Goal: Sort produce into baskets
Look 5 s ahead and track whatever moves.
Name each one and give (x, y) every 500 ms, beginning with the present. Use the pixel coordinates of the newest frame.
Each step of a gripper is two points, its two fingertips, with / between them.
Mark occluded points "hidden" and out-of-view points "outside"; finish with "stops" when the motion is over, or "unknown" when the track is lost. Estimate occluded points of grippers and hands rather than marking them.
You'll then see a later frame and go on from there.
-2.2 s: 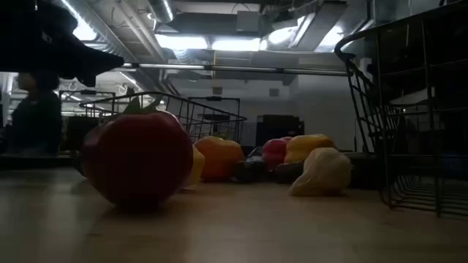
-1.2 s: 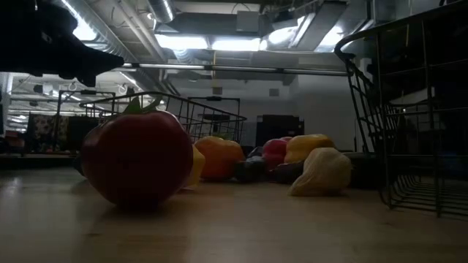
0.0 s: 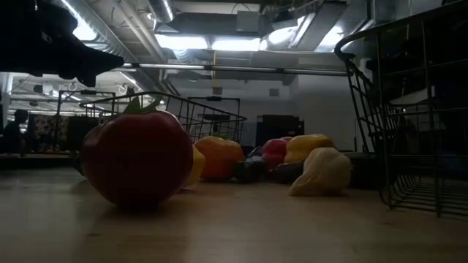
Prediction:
robot's right gripper: (405, 40)/(368, 60) (406, 39)/(368, 59) (410, 27)/(371, 64) outside/(366, 46) outside/(355, 35) (312, 25)/(328, 49) (274, 80)/(296, 97) (268, 112)/(295, 124) (269, 137)/(296, 144) (266, 152)/(294, 159) (270, 148)/(290, 153)

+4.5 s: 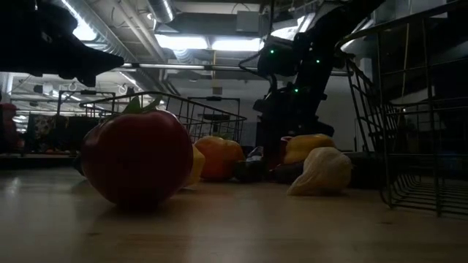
red bell pepper: (282, 153) (281, 149) (290, 99) (337, 43) (419, 33) (455, 85) (453, 127) (450, 131) (449, 147) (458, 154) (463, 154)
robot's right gripper: (266, 152)/(294, 159) (270, 148)/(290, 153) (274, 94)/(292, 110) (308, 5)/(314, 42) outside/(426, 31) outside/(458, 99) outside/(453, 138) outside/(444, 135) outside/(442, 135) outside outside/(447, 86)

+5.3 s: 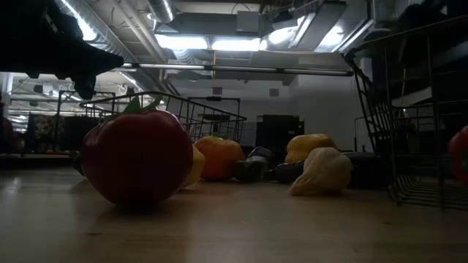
yellow bell pepper: (310, 153) (310, 153) (310, 153) (307, 153) (304, 153) (301, 153) (299, 153) (300, 133) (305, 100) (309, 67) (360, 49)
robot's right gripper: (456, 19)/(406, 56) (351, 31)/(351, 58) (304, 52)/(326, 74) (295, 90)/(320, 106) (294, 119)/(325, 129) (286, 132)/(319, 140) (276, 133)/(309, 143) (281, 143)/(314, 150) (288, 143)/(310, 149) (293, 66)/(307, 83) (373, 25)/(364, 47)

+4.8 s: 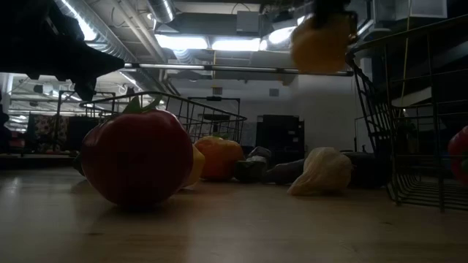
yellow bell pepper: (321, 44) (418, 58) (428, 89) (436, 115) (436, 115) (439, 126) (448, 158) stops
robot's left gripper: (123, 63)/(123, 63) (123, 63)/(123, 63) (123, 63)/(123, 63) (123, 63)/(123, 63) (123, 63)/(123, 63) (123, 63)/(123, 63) (123, 63)/(123, 63) (123, 49)/(123, 49) (125, 18)/(125, 18) outside outside
robot's right gripper: (320, 22)/(325, 47) (433, 41)/(406, 56) outside/(434, 93) outside/(428, 107) outside/(432, 107) outside/(434, 108) outside/(436, 107) outside/(440, 106) stops

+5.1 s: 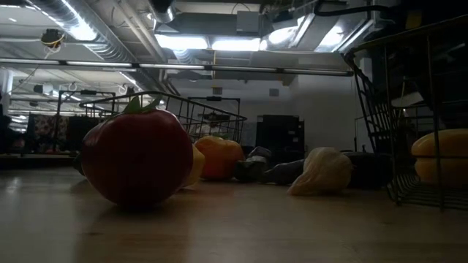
yellow lemon: (178, 164) (178, 164) (178, 164) (178, 164) (178, 164) (178, 164) (178, 164) (180, 164) (182, 164) (215, 134) (265, 84)
robot's left gripper: outside (213, 44)/(200, 17) (196, 117)/(179, 106) (185, 128)/(167, 123) (187, 127)/(166, 124) (190, 125)/(167, 123) (186, 141)/(159, 142) (188, 157)/(162, 160) (185, 158)/(165, 160) (217, 129)/(203, 128) (272, 73)/(273, 66)
robot's right gripper: outside/(441, 105) outside/(441, 105) outside/(440, 105) outside/(438, 106) outside/(438, 106) outside/(438, 106) outside/(437, 106) outside/(438, 106) outside/(446, 101) (454, 63)/(416, 74) (425, 62)/(398, 66)

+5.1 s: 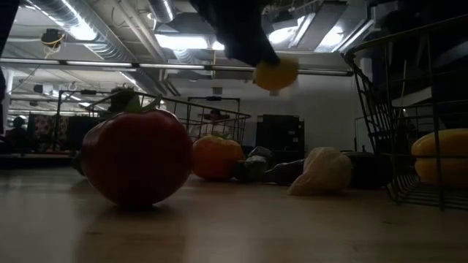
yellow lemon: (276, 74) (233, 93) (206, 119) hidden hidden hidden hidden hidden hidden hidden hidden
robot's left gripper: (273, 69)/(276, 62) (234, 87)/(238, 85) (202, 117)/(206, 116) (198, 136)/(201, 137) (196, 144)/(201, 146) (195, 141)/(200, 143) (194, 121)/(198, 121) (194, 116)/(197, 116) stops
robot's right gripper: (422, 63)/(394, 65) (413, 65)/(385, 63) (371, 74)/(354, 70) (336, 76)/(333, 75) (323, 87)/(323, 85) (314, 108)/(323, 112) (308, 119)/(323, 121) (309, 145)/(325, 144) (314, 160)/(328, 157) (318, 165)/(328, 162) (320, 164)/(326, 162)

